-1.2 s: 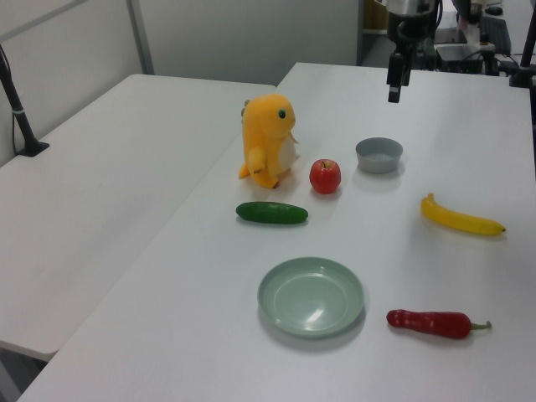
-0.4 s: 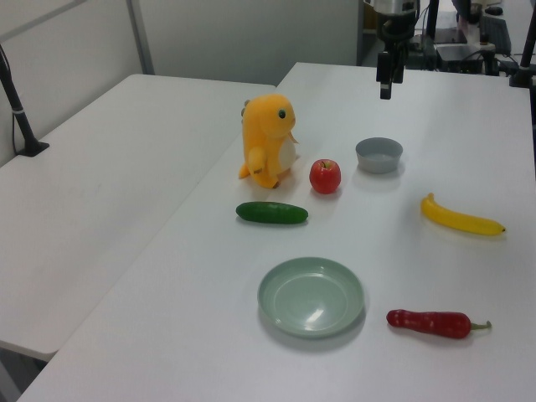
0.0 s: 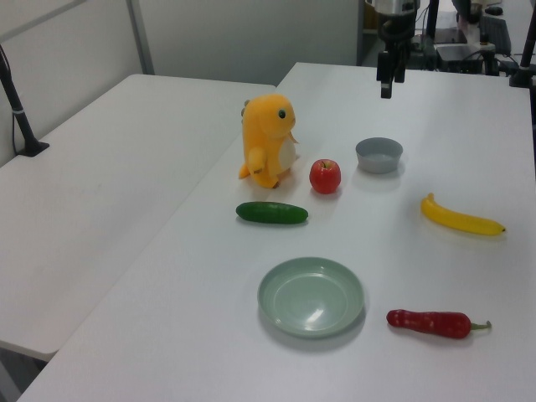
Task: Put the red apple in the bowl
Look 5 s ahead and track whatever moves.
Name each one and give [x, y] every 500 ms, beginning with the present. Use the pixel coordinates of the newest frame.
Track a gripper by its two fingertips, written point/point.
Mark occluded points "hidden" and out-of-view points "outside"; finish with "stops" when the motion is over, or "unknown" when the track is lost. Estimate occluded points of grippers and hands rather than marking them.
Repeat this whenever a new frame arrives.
red apple: [325, 177] [325, 177] [325, 177] [325, 177] [325, 177] [325, 177] [324, 177] [324, 177] [322, 167] [333, 141] [356, 128]
gripper: [399, 83]/[387, 98] [388, 95]/[375, 110] [365, 112]/[348, 127] [347, 135]/[329, 150] [341, 152]/[324, 168] [336, 157]/[319, 173] [332, 162]/[317, 179] [329, 166]/[317, 179] [328, 164]/[315, 177] [336, 129]/[321, 140] [367, 114]/[354, 125]

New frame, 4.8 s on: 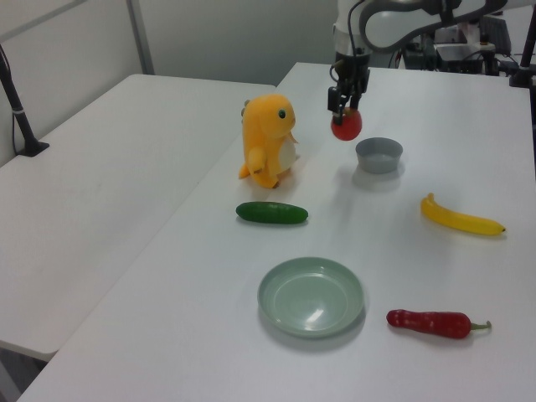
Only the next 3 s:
red apple: [346, 124] [367, 132] [372, 138] [381, 147] [387, 150] stops
gripper: [352, 114]/[338, 125] [376, 118]/[365, 131] [375, 129]/[365, 142] [376, 123]/[362, 140] [378, 105]/[364, 122] [380, 83]/[363, 96] [381, 86]/[365, 99]

